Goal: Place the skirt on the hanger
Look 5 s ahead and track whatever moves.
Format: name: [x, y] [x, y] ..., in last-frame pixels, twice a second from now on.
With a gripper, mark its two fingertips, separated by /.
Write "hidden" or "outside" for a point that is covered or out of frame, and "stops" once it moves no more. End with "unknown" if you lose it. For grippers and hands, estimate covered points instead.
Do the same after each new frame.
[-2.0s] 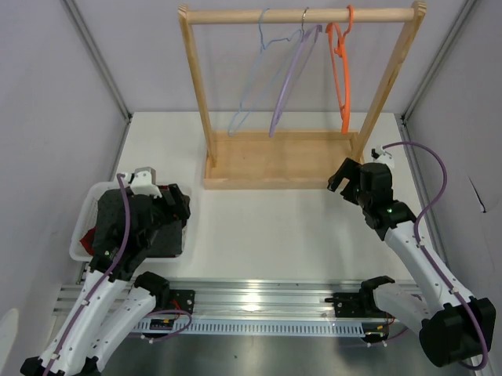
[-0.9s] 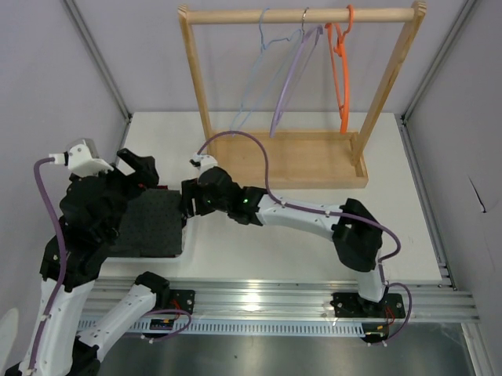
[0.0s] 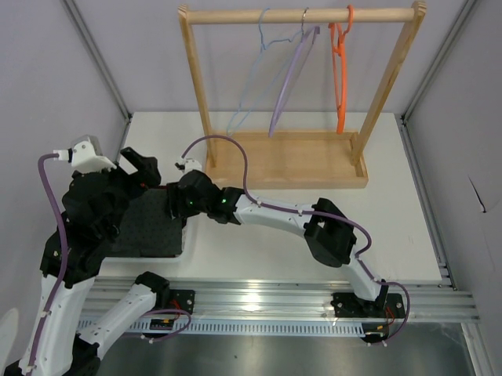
dark grey dotted skirt: [140, 222] [140, 222] [150, 214] [201, 173] [239, 197] [308, 224] [326, 227] stops
robot's left gripper: [124, 171]/[154, 158] [125, 173]/[155, 160] [122, 172]/[152, 159] [112, 167]/[141, 153] [134, 166]/[160, 157] [172, 179]/[194, 176] [204, 194]/[223, 195] [208, 194]/[226, 195] [185, 164]/[206, 163] [184, 167]/[205, 166] [187, 171]/[208, 170]
robot's right gripper: [167, 211]/[184, 206] [169, 206]/[172, 205] [160, 188]/[160, 188] [170, 138]/[170, 138] [233, 152]/[233, 152] [314, 143]/[314, 143] [336, 170]/[336, 170] [300, 185]/[321, 187] [260, 230]/[275, 224] [268, 237]/[278, 229] [275, 232]/[281, 227]

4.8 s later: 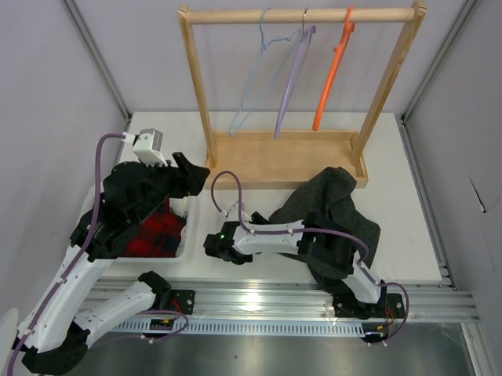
dark grey dotted skirt: [326, 229] [329, 228] [310, 214] [295, 206] [294, 213] [293, 218] [293, 219] [293, 219] [295, 219] [280, 211] [277, 198]
robot's left gripper: [186, 170]/[207, 169] [193, 179]/[213, 179] [223, 201]/[237, 202] [233, 211]/[248, 211] [231, 217]/[247, 217] [225, 224]/[242, 223] [227, 237]/[241, 233] [234, 237]/[245, 233] [243, 236]/[244, 236] [226, 180]/[226, 180] [207, 159]/[207, 159]
robot's right gripper: [272, 236]/[281, 228] [285, 219]/[285, 219] [286, 168]/[286, 168] [295, 154]/[295, 154] [311, 161]/[311, 161] [310, 165]/[310, 165] [311, 168]/[311, 168] [314, 167]/[314, 167] [316, 169]/[316, 169] [347, 160]/[347, 160] [361, 154]/[361, 154]

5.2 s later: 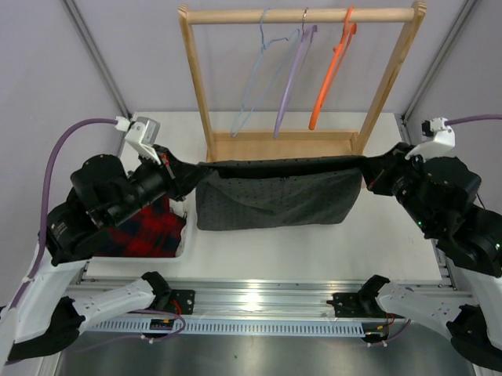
dark grey dotted skirt: [277, 193] [284, 230] [276, 222] [276, 229] [277, 238] stops
robot's left gripper: [206, 168]/[206, 168] [204, 186]/[204, 186] [228, 169]/[228, 169] [228, 184]/[228, 184] [230, 237]/[230, 237] [221, 235]/[234, 234] [205, 152]/[223, 155] [229, 60]/[252, 68] [254, 55]/[275, 63] [259, 39]/[277, 46] [268, 42]/[268, 42]
robot's right gripper: [364, 159]/[364, 159] [364, 167]/[364, 167] [337, 167]/[337, 167] [337, 187]/[337, 187] [333, 236]/[333, 236] [332, 227]/[342, 238] [334, 191]/[345, 200] [332, 182]/[342, 190] [330, 177]/[341, 184] stops

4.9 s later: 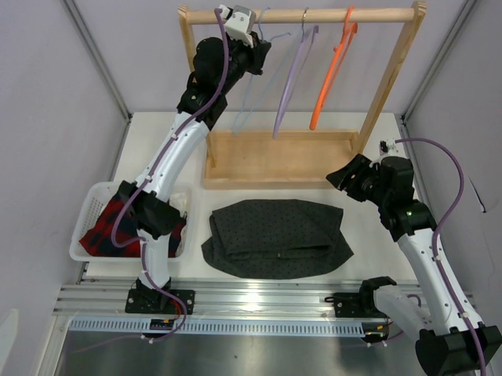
light blue wire hanger: [263, 70] [256, 61] [251, 69] [250, 67] [236, 111] [237, 170] [257, 213] [278, 241] [286, 251] [287, 249] [287, 247]
robot's left gripper: [268, 43]/[269, 44] [265, 31]/[265, 31] [259, 41]/[259, 41] [253, 38]/[253, 38] [238, 87]/[238, 87] [238, 148]/[238, 148] [260, 200]/[260, 200] [287, 221]/[287, 221] [293, 233]/[293, 233] [295, 228]/[295, 228] [295, 226]/[295, 226]
robot's right gripper: [329, 176]/[340, 182] [329, 174]/[339, 180] [328, 174]/[339, 179] [329, 174]/[339, 179] [331, 177]/[342, 182] [334, 178]/[345, 183] [331, 187]/[342, 191] [327, 200]/[337, 203] [331, 222]/[340, 225] [327, 232]/[336, 235] [325, 237]/[334, 241]

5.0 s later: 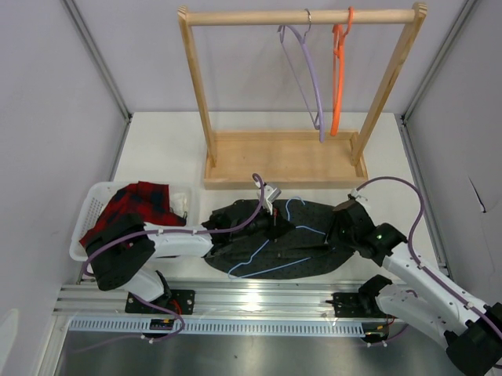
dark grey dotted skirt: [277, 239] [277, 239] [277, 239] [283, 238] [285, 237] [288, 237] [288, 234] [288, 231] [289, 227] [288, 221] [287, 221]
light blue wire hanger: [287, 247] [286, 246] [284, 246] [282, 240] [282, 238] [284, 237] [280, 228] [278, 217] [281, 201] [284, 197] [285, 193]
orange plastic hanger: [338, 70] [341, 69] [344, 68] [346, 66] stops
robot's left gripper: [295, 226]/[295, 226] [291, 224]/[291, 224] [290, 224]/[290, 224] [286, 218]/[286, 218] [283, 216]/[283, 216] [284, 215]/[284, 215] [276, 205]/[276, 205] [274, 196]/[274, 196] [282, 180]/[282, 180] [286, 178]/[286, 178] [290, 174]/[290, 174]
robot's right gripper: [325, 238]/[334, 242] [322, 244]/[335, 250] [323, 247]/[329, 250] [337, 234]/[337, 234] [342, 231]/[342, 232] [342, 221]/[342, 221] [346, 220]/[346, 220] [349, 219]/[349, 219] [346, 221]/[348, 222] [321, 222]/[335, 228] [258, 220]/[272, 218]

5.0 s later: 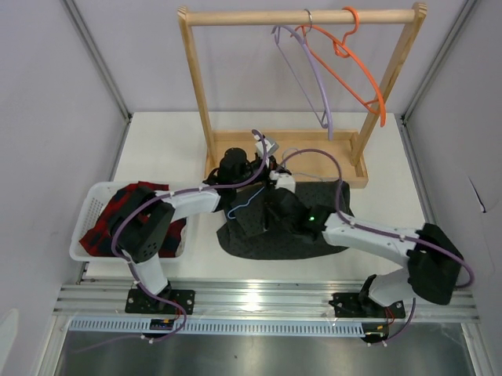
dark grey dotted skirt: [287, 221] [287, 221] [287, 221] [287, 220] [287, 220] [287, 221] [286, 223] [285, 224] [282, 220] [274, 208] [264, 193]
light blue wire hanger: [285, 193] [284, 193] [285, 194] [284, 193] [283, 191] [284, 190] [284, 188] [283, 185] [279, 178] [275, 171] [259, 160]
robot's left gripper: [290, 173]/[290, 173] [285, 173]/[285, 173] [288, 178]/[288, 178] [289, 173]/[289, 173] [289, 172]/[289, 172] [289, 171]/[289, 171] [291, 168]/[291, 168] [288, 165]/[288, 165] [283, 155]/[283, 155] [277, 157]/[277, 157] [259, 142]/[259, 142]
robot's right gripper: [263, 221]/[276, 219] [239, 220]/[254, 215] [242, 222]/[254, 218] [243, 240]/[254, 235] [244, 235]/[253, 231] [249, 231]/[249, 231] [245, 234]/[245, 234] [250, 241]/[250, 241] [255, 251]/[255, 251] [253, 250]/[253, 250] [250, 247]/[250, 247]

